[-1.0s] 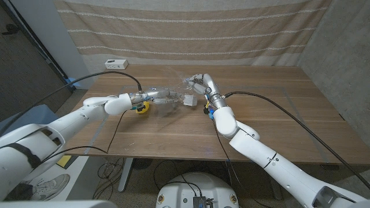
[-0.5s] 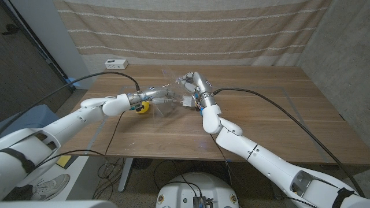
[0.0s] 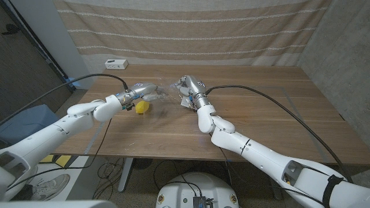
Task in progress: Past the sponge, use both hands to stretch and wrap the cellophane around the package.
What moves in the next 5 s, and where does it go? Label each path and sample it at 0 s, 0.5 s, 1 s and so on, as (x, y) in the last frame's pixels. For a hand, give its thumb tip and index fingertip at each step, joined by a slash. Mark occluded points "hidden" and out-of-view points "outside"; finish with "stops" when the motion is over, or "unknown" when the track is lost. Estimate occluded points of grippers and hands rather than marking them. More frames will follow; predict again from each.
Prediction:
clear cellophane sheet: (168, 96) (168, 98) (169, 99) (175, 96) (176, 94) (177, 94) (178, 95) stops
left robot hand: (162, 97)/(166, 93) (145, 83)/(147, 88) (137, 75)/(139, 83) (138, 73)/(139, 80) (139, 73)/(141, 80) (141, 73)/(142, 80) (141, 73)/(142, 80) (142, 72)/(143, 80) (140, 72)/(141, 77) (137, 72)/(139, 71) (134, 74)/(136, 69)
right robot hand: (176, 86)/(175, 84) (174, 91)/(173, 88) (173, 93)/(173, 90) (174, 96)/(174, 92) (175, 98)/(176, 92) (176, 104)/(176, 95) (178, 102)/(178, 92) (179, 100)/(179, 90) (183, 92)/(185, 83) (190, 80)/(193, 73) (201, 73)/(204, 66)

